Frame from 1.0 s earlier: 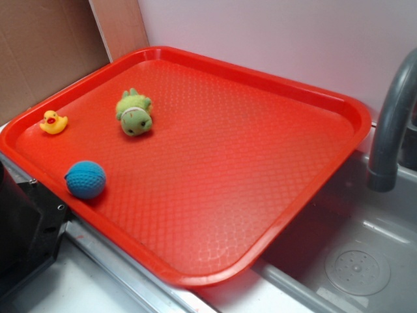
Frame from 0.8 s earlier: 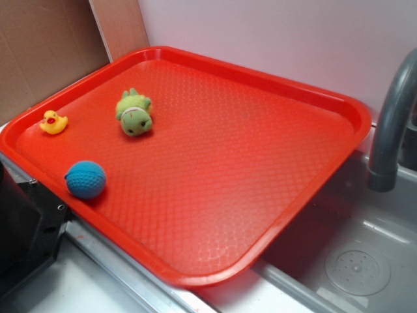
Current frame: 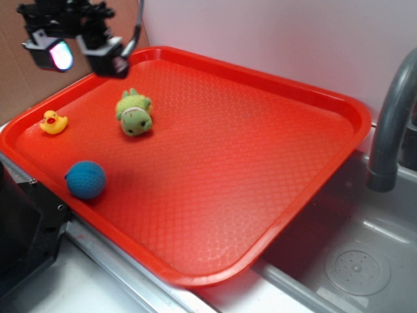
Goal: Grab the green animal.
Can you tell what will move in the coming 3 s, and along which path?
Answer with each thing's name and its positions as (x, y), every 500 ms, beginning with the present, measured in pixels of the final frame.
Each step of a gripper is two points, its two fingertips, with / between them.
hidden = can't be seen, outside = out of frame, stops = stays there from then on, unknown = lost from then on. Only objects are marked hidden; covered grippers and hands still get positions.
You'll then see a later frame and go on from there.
green plush animal: (134, 113) (134, 113) (134, 113) (136, 113) (129, 110) (97, 76) (57, 23)
robot's right gripper: (67, 69)/(112, 75) (88, 73)/(139, 56) (101, 91)/(149, 80) (127, 122)/(170, 115) (127, 122)/(154, 117) (104, 74)/(132, 77) (68, 28)/(92, 34)

